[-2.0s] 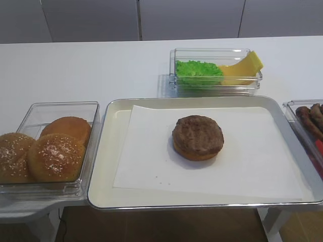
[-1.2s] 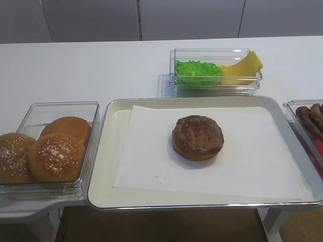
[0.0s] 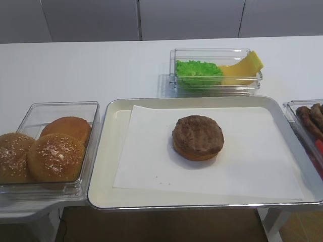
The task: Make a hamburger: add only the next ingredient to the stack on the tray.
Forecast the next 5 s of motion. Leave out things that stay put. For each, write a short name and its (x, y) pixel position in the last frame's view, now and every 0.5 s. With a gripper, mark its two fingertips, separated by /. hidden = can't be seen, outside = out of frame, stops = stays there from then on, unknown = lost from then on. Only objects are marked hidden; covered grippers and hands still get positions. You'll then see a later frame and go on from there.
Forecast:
yellow cheese slice: (244, 69) (244, 69) (244, 69) (244, 69) (244, 69) (244, 69) (244, 69) (244, 66) (247, 61) (254, 43) (258, 30)
robot's right gripper: outside outside (309, 43)/outside (272, 38)/(293, 40) (254, 64)/(270, 65) (254, 64)/(265, 65) (256, 64)/(263, 64) (258, 64)/(258, 64) (260, 50)/(261, 50) (264, 34)/(265, 34) (268, 15)/(268, 15)

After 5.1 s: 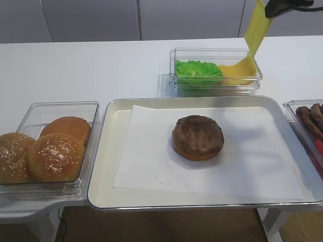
yellow cheese slice: (258, 27) (257, 26) (245, 54) (210, 88) (179, 117) (189, 127) (194, 132) (195, 133) stops
robot's right gripper: (269, 12)/(270, 12) outside (259, 33)/(259, 33) (204, 69)/(205, 69) (182, 101)/(182, 101) (209, 110)/(210, 110) (215, 118)/(215, 118) (216, 120)/(217, 120) (215, 124)/(233, 117) (244, 111)/(264, 105) (319, 88)/outside

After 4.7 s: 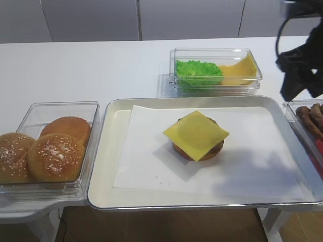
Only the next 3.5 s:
robot's right gripper: (283, 97)/(305, 94) outside outside outside outside outside outside outside

